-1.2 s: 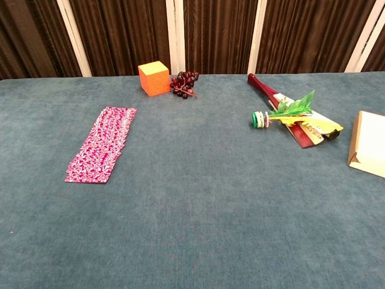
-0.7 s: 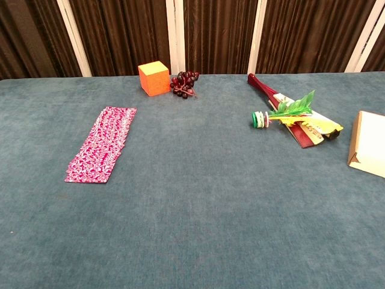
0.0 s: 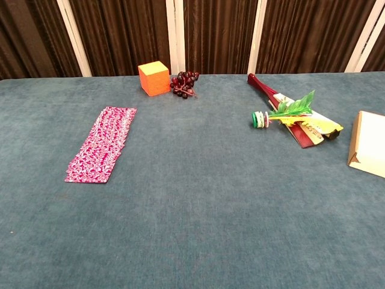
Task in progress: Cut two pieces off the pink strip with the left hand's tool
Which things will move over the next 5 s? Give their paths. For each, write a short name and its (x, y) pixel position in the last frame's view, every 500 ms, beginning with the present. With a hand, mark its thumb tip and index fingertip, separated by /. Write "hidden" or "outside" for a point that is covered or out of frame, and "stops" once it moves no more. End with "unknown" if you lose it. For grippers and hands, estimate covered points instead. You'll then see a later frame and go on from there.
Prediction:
pink patterned playing card: (90, 170) (90, 170) (90, 170) (90, 170) (92, 171) (92, 177) (89, 185) (87, 188) (85, 188) (87, 191) (86, 197)
left robot hand: outside (0, 154)/(18, 128) (17, 164)/(49, 141) (42, 177)/(78, 158) (53, 184)/(86, 166) (53, 191)/(87, 173) (46, 200)/(84, 181) (40, 201)/(79, 181) (40, 196)/(81, 175) (43, 207)/(84, 185) (41, 218)/(83, 196)

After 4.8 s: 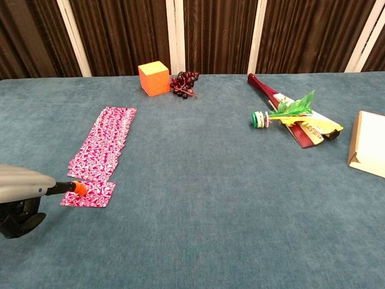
pink patterned playing card: (88, 194) (81, 202) (79, 205) stops
pink patterned playing card: (93, 168) (93, 168) (93, 168) (93, 168) (93, 168) (96, 169) (93, 169) (70, 172) (38, 168) (10, 173) (1, 175)
left robot hand: (45, 214)/(86, 193) (35, 223)/(78, 202) (38, 197)/(81, 175) (41, 163)/(77, 144) (60, 172)/(90, 158) (70, 179)/(100, 165) (64, 185)/(97, 168) (38, 189)/(74, 171) (5, 188)/(43, 168) (0, 191)/(20, 170) outside

